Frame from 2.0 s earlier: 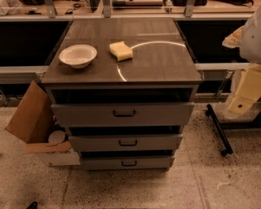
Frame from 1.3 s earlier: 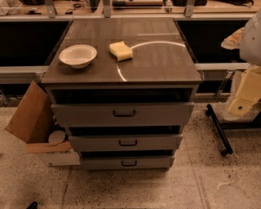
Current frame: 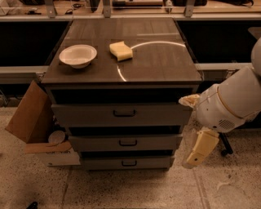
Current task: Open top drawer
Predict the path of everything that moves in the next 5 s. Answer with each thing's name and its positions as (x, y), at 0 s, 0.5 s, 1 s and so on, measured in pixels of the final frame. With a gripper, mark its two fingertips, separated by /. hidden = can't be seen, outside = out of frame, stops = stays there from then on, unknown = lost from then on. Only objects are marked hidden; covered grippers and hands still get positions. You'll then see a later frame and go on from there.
robot gripper with yellow fingers: (179, 101)/(186, 167) (169, 102)/(176, 164) (162, 103)/(170, 160) (159, 102)/(166, 156) (157, 100)/(165, 151) (155, 97)/(164, 147) (154, 98)/(162, 144) (151, 98)/(159, 141) (150, 100)/(157, 138) (152, 106)/(155, 131) (153, 109)/(155, 128)

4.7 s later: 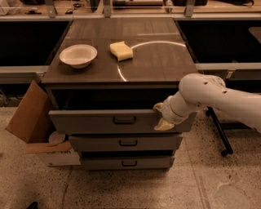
gray drawer with black handle: (123, 113) (123, 115) (123, 116) (123, 117) (123, 117) (123, 117) (123, 117) (123, 117) (123, 118) (123, 121) (123, 129)
robot gripper with yellow fingers: (153, 108)/(155, 129) (153, 110)/(155, 127) (153, 113)/(155, 126) (153, 114)/(155, 125) (153, 108)/(158, 134) (153, 100)/(161, 144) (153, 101)/(165, 147) (153, 105)/(167, 148) (153, 112)/(166, 147) (155, 121)/(166, 147) (160, 134)/(168, 149)

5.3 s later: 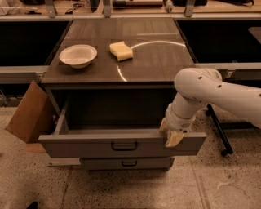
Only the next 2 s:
robot gripper with yellow fingers: (159, 131)/(167, 146) (163, 136)/(169, 150) (165, 137)/(171, 153) (166, 137)/(173, 155) (166, 137)/(175, 157)

